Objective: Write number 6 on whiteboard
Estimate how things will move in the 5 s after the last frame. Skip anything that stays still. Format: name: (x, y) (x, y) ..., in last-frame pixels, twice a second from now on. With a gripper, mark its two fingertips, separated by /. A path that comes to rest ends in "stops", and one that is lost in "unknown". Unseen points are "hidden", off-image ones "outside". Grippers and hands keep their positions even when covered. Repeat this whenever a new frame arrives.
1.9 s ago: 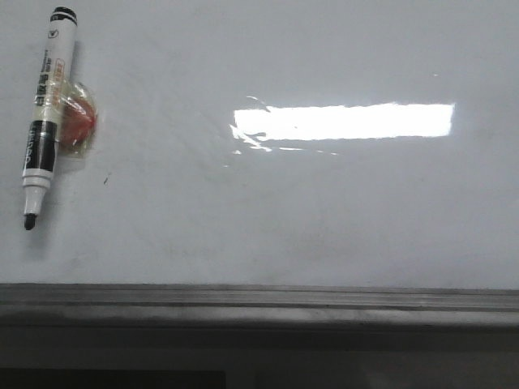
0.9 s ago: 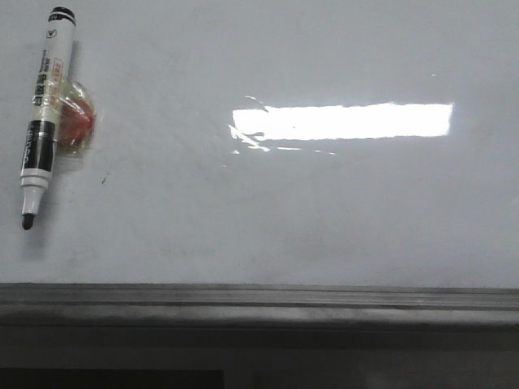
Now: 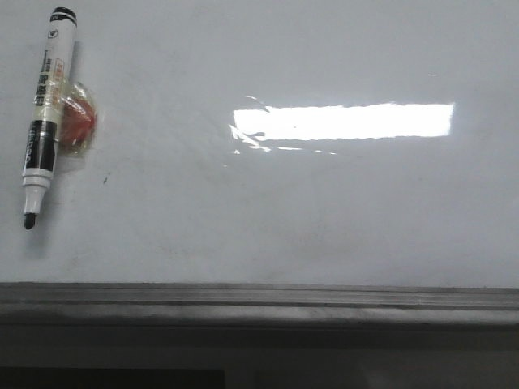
black-and-white marker with taped red magnet: (49, 116) (49, 116) (49, 116) (59, 117) (78, 123) (92, 134) (134, 115) (163, 92) (170, 88) (178, 58) (188, 21)
left gripper: outside outside (39, 110)/(0, 97) (82, 135)/(24, 117) (99, 137)/(65, 122) (104, 157)/(75, 138) (139, 147)/(111, 118) (177, 125)/(146, 84) (184, 120)/(151, 77) outside outside
right gripper: outside outside outside outside outside outside (434, 71)/(365, 0) (342, 51)/(251, 13) (251, 29)/(193, 12) outside outside

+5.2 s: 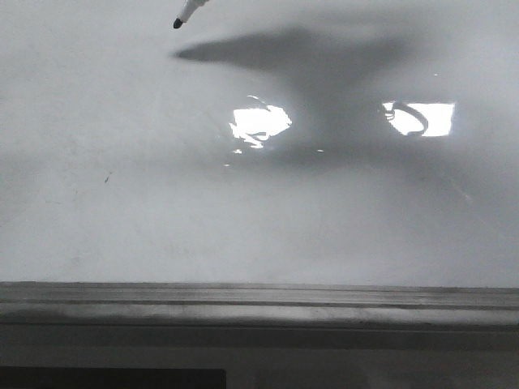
black-and-white marker with taped red magnet: (191, 6) (221, 53) (221, 71) (171, 76) (113, 85) (83, 88) (75, 111) (78, 125) stops
left gripper: outside outside outside outside (72, 174)/(37, 128) (89, 175)/(45, 142) (89, 179)/(21, 104) (96, 169)/(27, 111) (102, 144)/(54, 150) outside outside
right gripper: outside (268, 6)/(235, 1) (267, 18)/(233, 5) (221, 20)/(179, 6) (170, 21)/(118, 5) (188, 42)/(58, 3) (209, 54)/(51, 6) (206, 54)/(68, 11) (203, 54)/(73, 15) outside outside

